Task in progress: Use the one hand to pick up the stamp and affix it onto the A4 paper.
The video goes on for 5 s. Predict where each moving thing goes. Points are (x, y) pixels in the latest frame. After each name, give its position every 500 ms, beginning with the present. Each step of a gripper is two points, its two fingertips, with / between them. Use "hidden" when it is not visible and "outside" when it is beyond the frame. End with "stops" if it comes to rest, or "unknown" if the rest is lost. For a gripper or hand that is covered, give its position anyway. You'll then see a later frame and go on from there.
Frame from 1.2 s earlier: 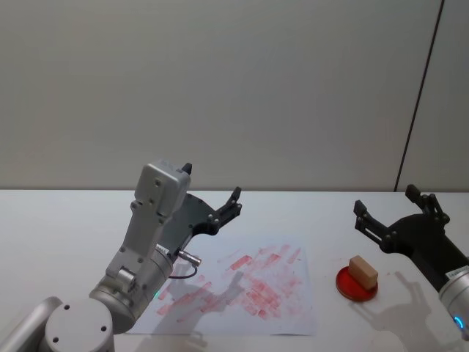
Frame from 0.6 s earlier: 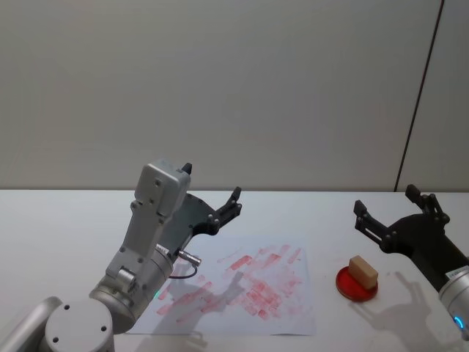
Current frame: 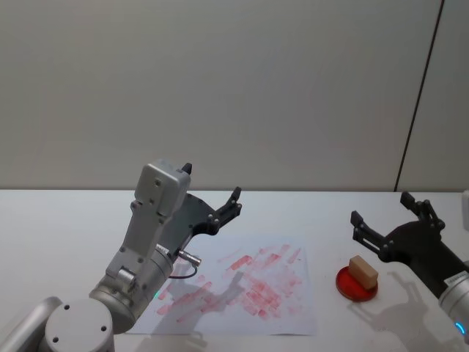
wooden block stamp: (363, 272) (363, 272) (363, 272) (363, 272) (361, 273) (353, 265) (331, 268) (309, 285) (296, 300) (293, 305) (296, 295)
robot's right gripper: (356, 217)/(403, 198) (354, 245)/(397, 225) (350, 268)/(388, 249) (346, 280)/(377, 265) (353, 276)/(367, 269) (353, 264)/(361, 260) (327, 268)/(335, 263) (303, 289)/(310, 282) (293, 305)/(300, 298) (291, 311)/(298, 303) (292, 302)/(299, 295)

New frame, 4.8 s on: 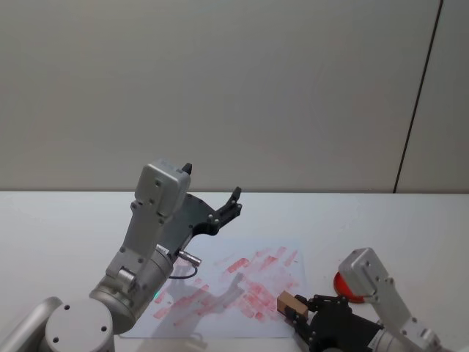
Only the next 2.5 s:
wooden block stamp: (292, 307) (310, 281) (340, 260) (356, 265) (359, 271) (359, 271)
robot's right gripper: (290, 313)/(297, 305) (306, 275)/(314, 268) (338, 258)/(346, 252) (353, 267)/(361, 262) (353, 274)/(367, 264) (346, 262)/(377, 241)

